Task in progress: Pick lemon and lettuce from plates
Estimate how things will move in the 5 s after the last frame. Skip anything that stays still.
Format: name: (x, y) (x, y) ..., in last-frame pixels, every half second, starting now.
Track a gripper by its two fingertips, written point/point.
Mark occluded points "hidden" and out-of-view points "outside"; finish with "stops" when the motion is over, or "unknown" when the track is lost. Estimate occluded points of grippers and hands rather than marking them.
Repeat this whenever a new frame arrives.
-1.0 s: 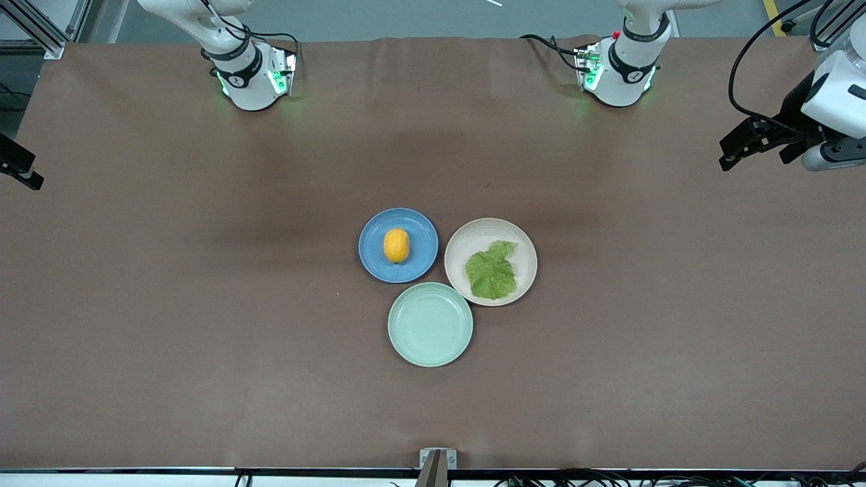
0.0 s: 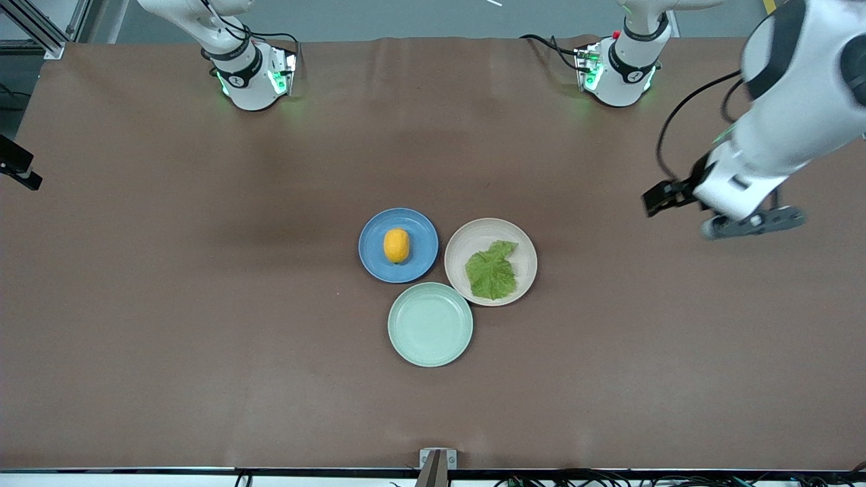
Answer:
yellow lemon: (396, 245) (396, 245) (396, 245) (396, 245) (396, 245) (396, 245) (396, 245) (396, 245) (336, 226) (277, 221) (243, 239)
green lettuce leaf: (491, 271) (491, 271) (491, 271) (489, 268) (504, 270) (558, 287) (620, 290) (630, 293) stops
robot's left gripper: (649, 213)/(697, 207) (561, 261)/(594, 246) (505, 278)/(530, 258) (500, 277)/(514, 264) (498, 273)/(500, 272) (569, 299)/(570, 297) (639, 295)/(641, 293) (646, 305)/(655, 294) (700, 321)/(731, 300) (772, 275)/(813, 251) (774, 220)/(829, 206)
robot's right gripper: outside/(37, 185) outside/(43, 188) (81, 227)/(137, 218) (263, 208)/(311, 204) (350, 221)/(390, 219) (372, 237)/(408, 234) (377, 243)/(411, 241) (386, 245)/(407, 244) (367, 229)/(392, 228) (205, 206)/(232, 205) (169, 241)/(192, 240)

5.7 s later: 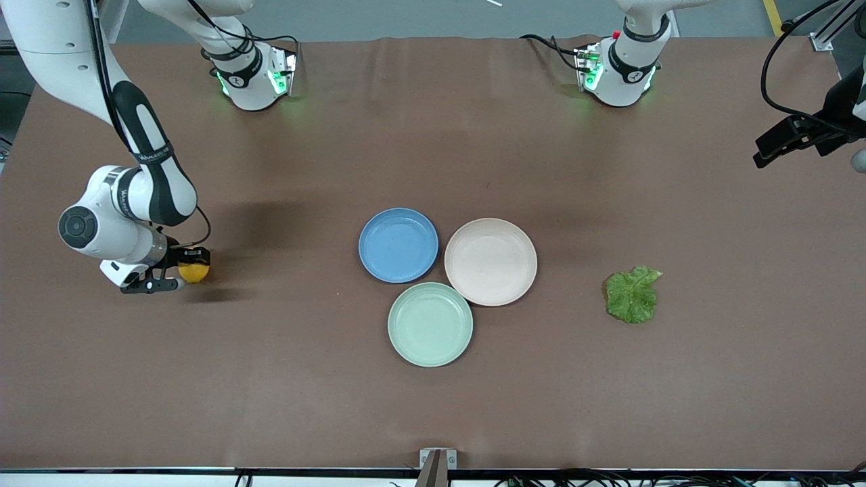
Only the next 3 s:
robot's left gripper: (759, 164)/(816, 152) (753, 165)/(808, 155) (737, 163)/(793, 156) (735, 161)/(793, 159) stops
robot's right gripper: (183, 263)/(205, 261) (177, 265)/(206, 262) (133, 250)/(172, 246) (55, 201)/(103, 199) outside/(46, 175) outside/(51, 179) (0, 181)/(62, 179)

